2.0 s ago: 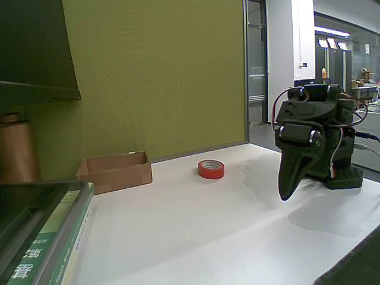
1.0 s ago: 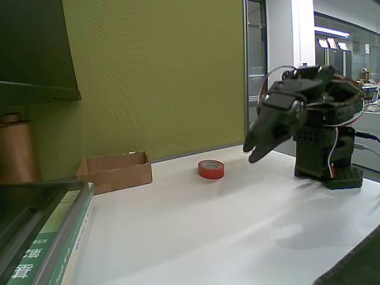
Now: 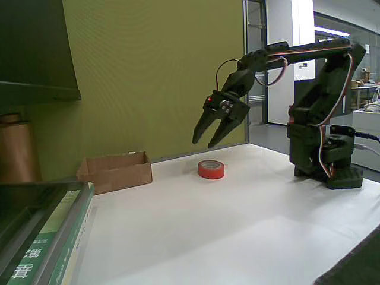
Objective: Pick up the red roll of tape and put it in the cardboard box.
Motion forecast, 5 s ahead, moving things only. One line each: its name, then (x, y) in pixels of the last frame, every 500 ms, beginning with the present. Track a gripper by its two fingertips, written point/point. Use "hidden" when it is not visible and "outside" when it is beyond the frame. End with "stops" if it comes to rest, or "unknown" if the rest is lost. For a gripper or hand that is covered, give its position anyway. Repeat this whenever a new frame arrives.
red roll of tape: (211, 169) (211, 169) (211, 169) (211, 169) (211, 169) (212, 170) (213, 171) (217, 174) (215, 174) (214, 177) (205, 166)
black robot gripper: (195, 142)/(210, 147) (200, 149)/(218, 152) (204, 155)/(224, 155) (209, 160)/(229, 158) (214, 165)/(233, 162) (213, 169)/(233, 167) (218, 170)/(233, 169) (220, 173)/(236, 171) (218, 176)/(232, 175) (221, 177)/(229, 177) (212, 166)/(220, 167)

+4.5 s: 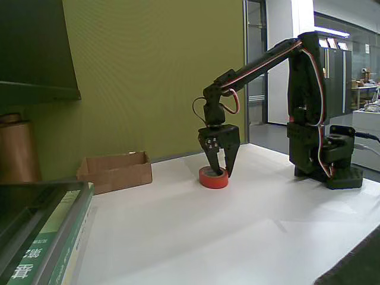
red roll of tape: (214, 178) (205, 166) (195, 154) (161, 117) (136, 115) (116, 122) (113, 135) (111, 143) (111, 147) (111, 152) (112, 162)
black robot gripper: (221, 177)/(229, 177) (212, 166)/(220, 167) (202, 154)/(210, 157) (168, 120)/(174, 127) (143, 118)/(149, 126) (123, 126)/(128, 133) (121, 139)/(126, 145) (119, 145)/(123, 151) (118, 149)/(123, 155) (118, 151)/(124, 156) (121, 139)/(125, 143)

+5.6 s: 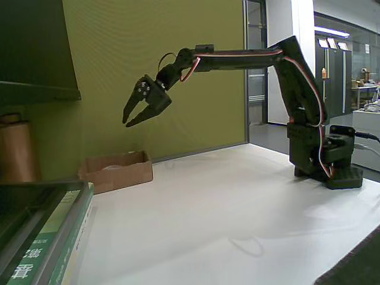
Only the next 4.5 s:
black robot gripper: (124, 123)/(126, 126) (158, 118)/(160, 121) (197, 120)/(199, 124) (248, 151)/(250, 155) (277, 187)/(279, 190) (282, 196)/(284, 199) stops

